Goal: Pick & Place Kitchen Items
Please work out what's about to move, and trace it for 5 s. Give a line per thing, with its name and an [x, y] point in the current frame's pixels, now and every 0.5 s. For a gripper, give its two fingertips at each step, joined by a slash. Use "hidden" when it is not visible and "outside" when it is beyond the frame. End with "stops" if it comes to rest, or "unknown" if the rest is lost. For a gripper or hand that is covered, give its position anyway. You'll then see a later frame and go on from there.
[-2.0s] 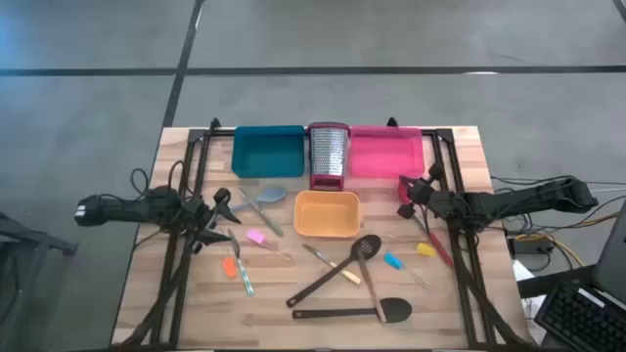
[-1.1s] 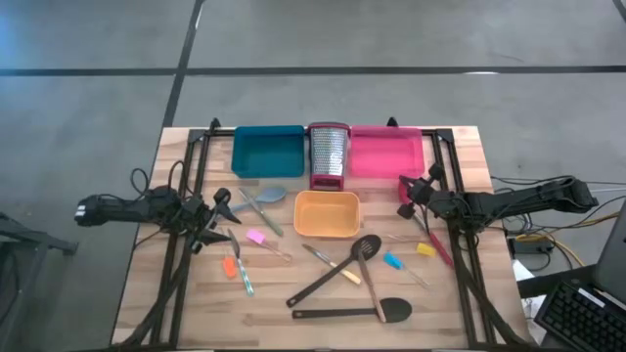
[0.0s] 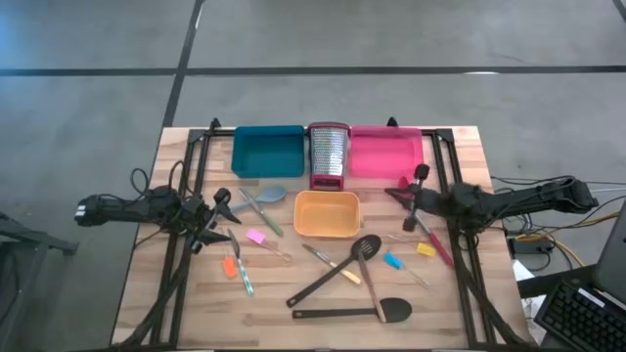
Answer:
robot's right gripper: [384, 192]/[384, 191] [464, 243]/[464, 242] [349, 199]/[349, 198] [299, 205]/[299, 204] [302, 230]/[302, 230] [302, 235]/[302, 234] [343, 224]/[343, 224] [364, 268]/[364, 268] [363, 272]/[363, 272] [367, 282]/[368, 280] [369, 284]/[379, 275]

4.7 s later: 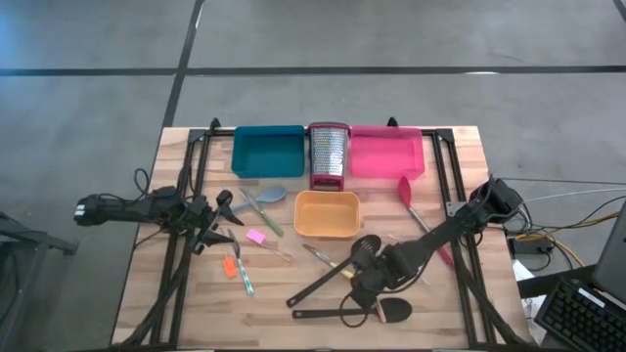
pink table knife: [372, 286] [372, 286] [372, 286] [372, 285] [371, 280] [369, 267] [363, 251] [349, 237] [338, 242] [323, 240] [312, 222]
robot's left gripper: [247, 228]/[238, 243] [247, 228]/[238, 243] [247, 228]/[238, 243] [247, 228]/[238, 243] [247, 228]/[239, 243] [247, 229]/[239, 243] [247, 229]/[239, 243] [248, 225]/[240, 241] [246, 207]/[241, 224] [246, 204]/[243, 222] [263, 204]/[261, 223]
robot's right gripper: [367, 285]/[372, 279] [367, 288]/[378, 278] [367, 287]/[376, 280] [374, 281]/[375, 280] [365, 280]/[365, 280] [364, 261]/[364, 260] [352, 239]/[352, 239] [340, 232]/[340, 231] [317, 243]/[317, 242] [289, 238]/[289, 237] [281, 213]/[281, 213]

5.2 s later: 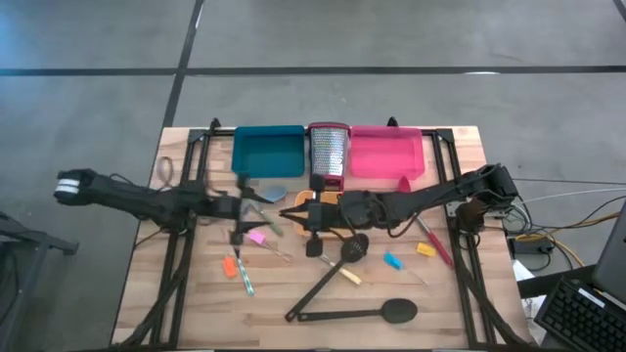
pink table knife: [309, 216] [308, 214] [303, 213] [298, 211] [266, 159] [263, 130] [261, 134] [266, 149] [271, 155] stops
robot's left gripper: [277, 205]/[275, 223] [294, 203]/[292, 222] [293, 212]/[292, 214] [286, 209]/[286, 210] [261, 156]/[261, 157] [252, 133]/[253, 134] [252, 141]/[253, 142] [258, 158]/[258, 159] [256, 161]/[257, 162] [252, 157]/[254, 162] [248, 145]/[251, 152]
robot's right gripper: [280, 213]/[280, 212] [280, 212]/[280, 212] [280, 210]/[280, 210] [289, 210]/[290, 207] [337, 206]/[339, 199] [369, 190]/[371, 187] [375, 190]/[376, 188] stops

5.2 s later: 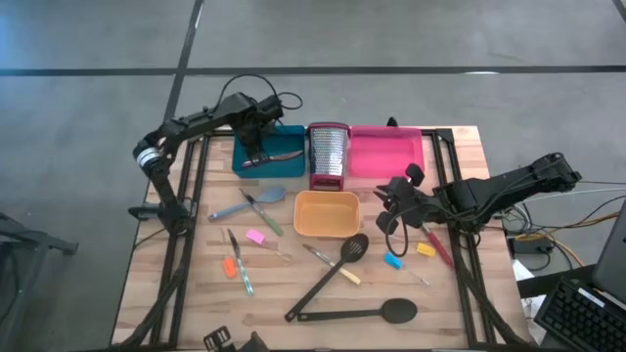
robot's left gripper: [250, 145]/[253, 153] [254, 154]/[257, 162] [249, 177]/[251, 187] [252, 184]/[254, 193] stops
robot's right gripper: [374, 192]/[377, 188] [373, 193]/[377, 187] [372, 196]/[376, 188] [381, 216]/[383, 212] [389, 239]/[391, 236] [394, 257]/[395, 251] [395, 264]/[399, 251] [396, 268]/[401, 254] [395, 267]/[398, 256] [397, 266]/[397, 265] [384, 260]/[384, 258]

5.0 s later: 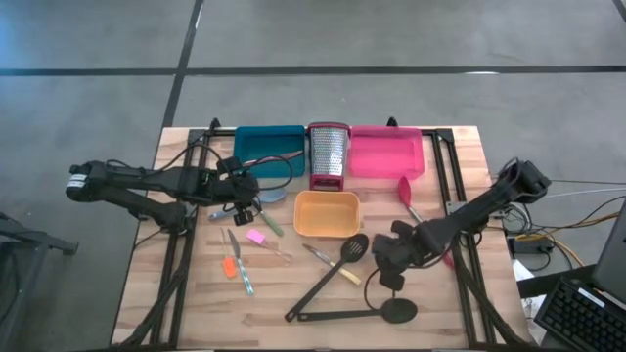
blue silicone brush with clear handle: [395, 260] [365, 229] [348, 204] [332, 204] [325, 212] [324, 218] [324, 221] stops
robot's right gripper: [384, 260]/[384, 258] [355, 227]/[355, 226] [337, 202]/[337, 201] [321, 204]/[320, 203] [315, 211]/[315, 210] [315, 219]/[315, 218] [317, 223]/[317, 222] [315, 226]/[314, 220] [313, 230]/[311, 216] [319, 225]/[319, 211] [337, 225]/[338, 215]

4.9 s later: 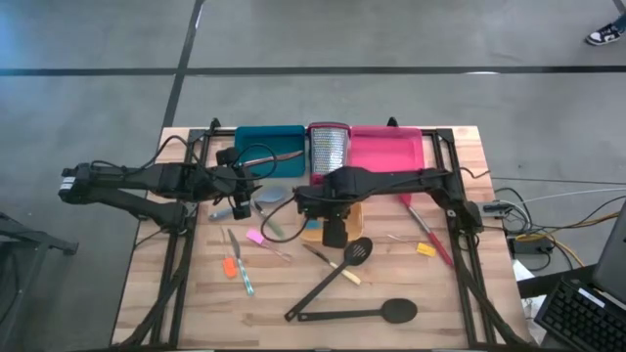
robot's right gripper: [333, 226]/[334, 215] [347, 229]/[347, 223] [369, 227]/[370, 223] [409, 228]/[414, 222] [429, 239]/[439, 230] [427, 242]/[438, 232] [423, 236]/[435, 227] [419, 236]/[430, 230] [420, 234]/[431, 229] [420, 232]/[429, 228] [421, 231]/[425, 229]

